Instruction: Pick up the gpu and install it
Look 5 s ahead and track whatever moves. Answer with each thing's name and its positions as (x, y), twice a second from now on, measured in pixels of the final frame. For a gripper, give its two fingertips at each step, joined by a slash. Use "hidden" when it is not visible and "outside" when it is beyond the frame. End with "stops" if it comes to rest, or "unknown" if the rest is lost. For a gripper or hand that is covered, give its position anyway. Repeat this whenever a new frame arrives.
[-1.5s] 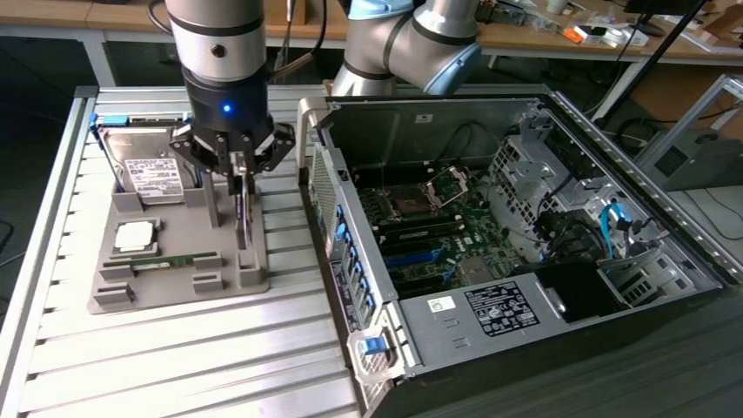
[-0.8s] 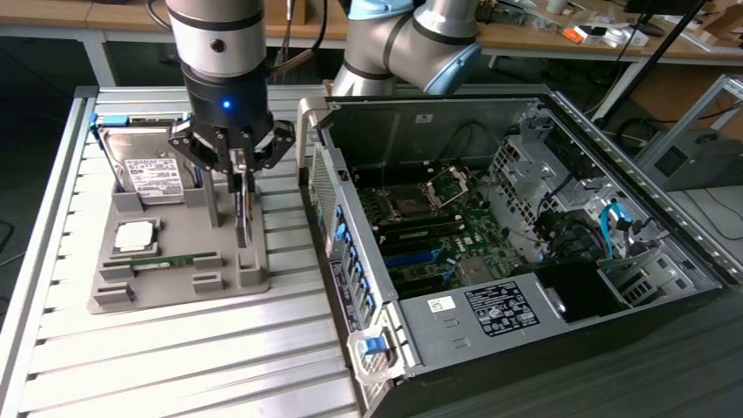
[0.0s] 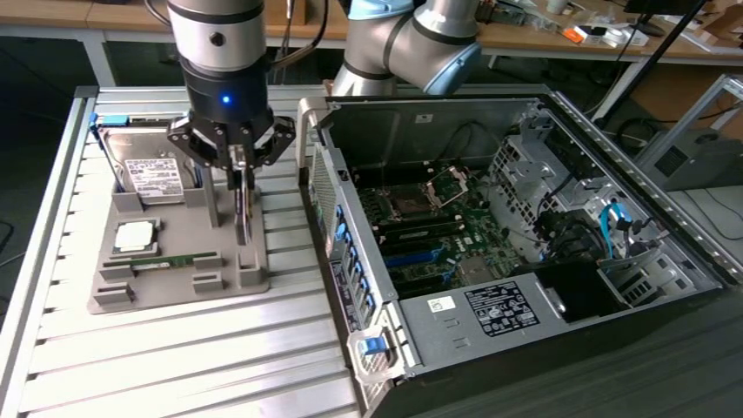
graphics card: (241, 201) (241, 199) (241, 198) (241, 196) (241, 194) (240, 191) (240, 188) (240, 185) (240, 183) stops
gripper: (277, 169)/(265, 169) (277, 167)/(264, 168) (277, 165)/(264, 166) (277, 163)/(264, 164) (277, 161)/(263, 161) (276, 158)/(263, 159) (276, 156)/(263, 156) (276, 153)/(262, 154) (276, 150)/(262, 150) stops

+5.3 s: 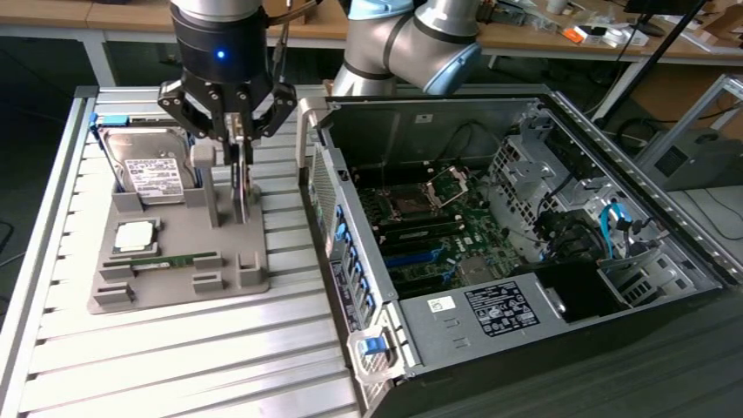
graphics card: (239, 176) (239, 174) (239, 172) (239, 170) (239, 167) (238, 165) (238, 162) (238, 159) (237, 157) stops
gripper: (275, 144)/(261, 145) (275, 142)/(261, 143) (275, 140)/(261, 140) (275, 137)/(260, 138) (274, 135)/(260, 136) (274, 133)/(260, 133) (274, 130)/(260, 131) (274, 128)/(259, 129) (273, 125)/(259, 126) stops

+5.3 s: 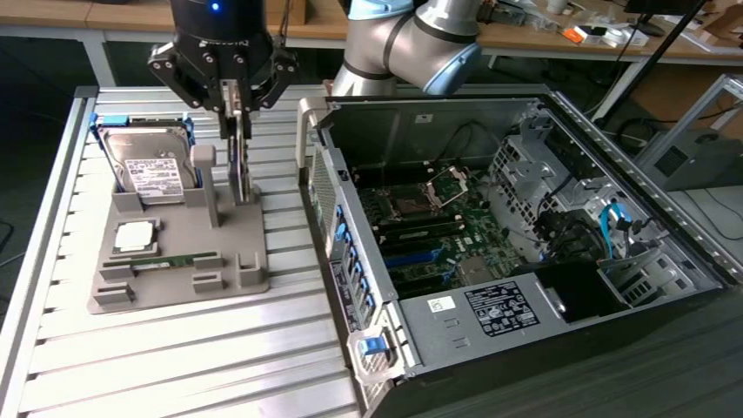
graphics card: (237, 150) (237, 147) (236, 145) (236, 142) (236, 138) (236, 135) (235, 131) (235, 128) (234, 124) (234, 121) (233, 117)
gripper: (273, 119)/(258, 120) (273, 117)/(258, 117) (272, 114)/(258, 115) (272, 111)/(257, 112) (272, 108)/(257, 109) (272, 105)/(257, 106) (271, 101)/(256, 102) (271, 98)/(256, 99) (271, 95)/(255, 95) stops

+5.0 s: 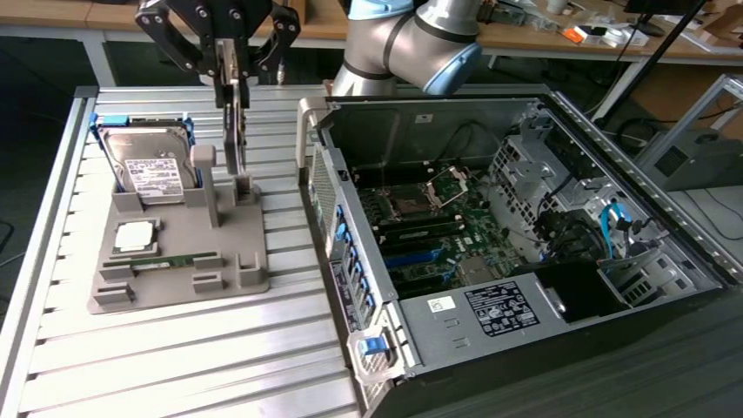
graphics card: (233, 117) (233, 114) (233, 111) (233, 107) (232, 103) (232, 103) (233, 103) (239, 105) (247, 106) (254, 107) (262, 107)
gripper: (270, 90)/(254, 90) (270, 87)/(254, 88) (270, 85)/(254, 85) (269, 82)/(254, 82) (269, 79)/(253, 79) (269, 77)/(253, 77) (269, 77)/(253, 77) (273, 80)/(257, 80) (281, 81)/(265, 81) (288, 81)/(272, 81) (296, 81)/(280, 81)

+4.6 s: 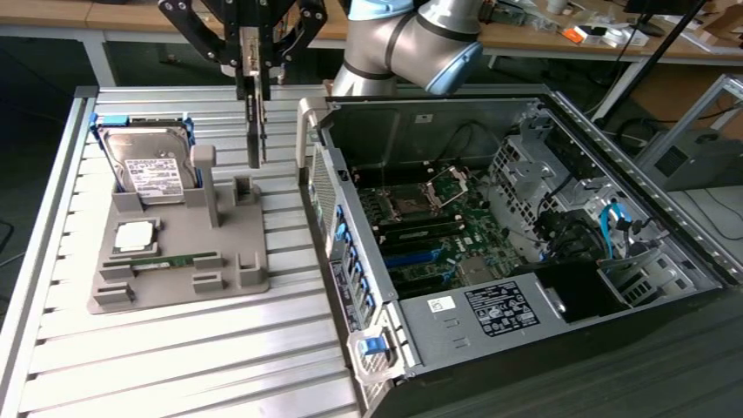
graphics card: (255, 107) (263, 107) (271, 108) (278, 108) (287, 108) (295, 108) (303, 108) (310, 108) (317, 108) (324, 108) (330, 108)
gripper: (289, 81)/(274, 81) (297, 81)/(281, 81) (303, 81)/(287, 81) (309, 81)/(293, 81) (315, 80)/(300, 81) (322, 80)/(307, 80) (330, 80)/(315, 80) (336, 79)/(321, 80) (341, 79)/(326, 79) (348, 79)/(333, 79) (353, 79)/(338, 79)

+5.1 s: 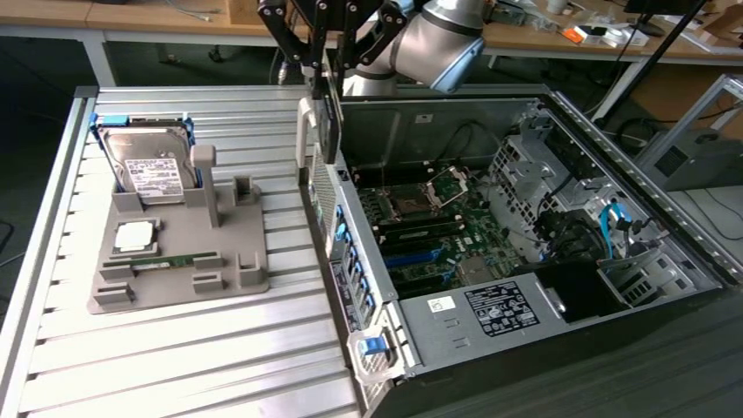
graphics card: (331, 108) (337, 108) (344, 108) (351, 108) (356, 108) (362, 108) (368, 108) (373, 108) (378, 108) stops
gripper: (354, 78)/(340, 79) (360, 78)/(345, 78) (365, 78)/(350, 78) (370, 78)/(356, 78) (376, 77)/(362, 78) (382, 77)/(368, 77) (389, 77)/(375, 77) (394, 77)/(380, 77) (397, 77)/(383, 77) stops

